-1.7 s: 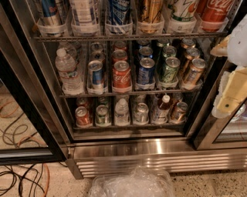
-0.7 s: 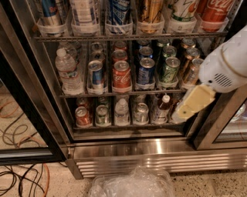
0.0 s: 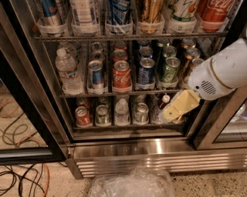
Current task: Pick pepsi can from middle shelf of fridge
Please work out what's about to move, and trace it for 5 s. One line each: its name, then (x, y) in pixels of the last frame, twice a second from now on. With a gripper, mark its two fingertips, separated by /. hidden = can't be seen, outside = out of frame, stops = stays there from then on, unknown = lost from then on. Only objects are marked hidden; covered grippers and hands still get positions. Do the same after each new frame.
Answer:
robot gripper: (161, 120)/(187, 79) (156, 117)/(183, 81) (144, 115)/(178, 83) (129, 113)/(172, 85) (124, 112)/(170, 85) (120, 107)/(165, 85) (124, 101)/(171, 85) (129, 95)/(177, 84) (129, 92)/(177, 83) (130, 91)/(179, 85) (122, 91)/(170, 87)

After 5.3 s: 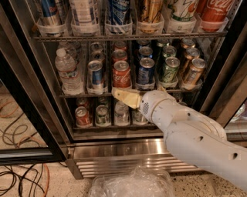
robot gripper: (113, 92)/(161, 87) (112, 91)/(160, 85) (110, 90)/(159, 82) (111, 93)/(161, 81) (110, 94)/(161, 80) (109, 94)/(159, 79) (109, 92)/(159, 79) (118, 87)/(155, 78) (124, 83)/(153, 76) (127, 79)/(152, 73) (129, 78)/(154, 72)

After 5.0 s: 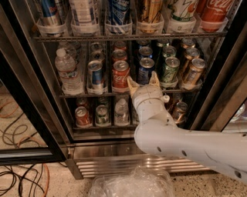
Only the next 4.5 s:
blue pepsi can: (146, 72) (146, 72) (146, 72) (145, 72) (145, 71) (143, 71) (143, 68) (144, 65) (141, 71) (139, 80)
robot gripper: (129, 78)/(154, 72) (130, 77)/(156, 71) (131, 75)/(156, 69) (131, 71)/(156, 66) (131, 68)/(156, 62) (132, 67)/(154, 62) (132, 65)/(154, 60) (132, 61)/(155, 55) (129, 67)/(151, 59) (128, 77)/(150, 69)

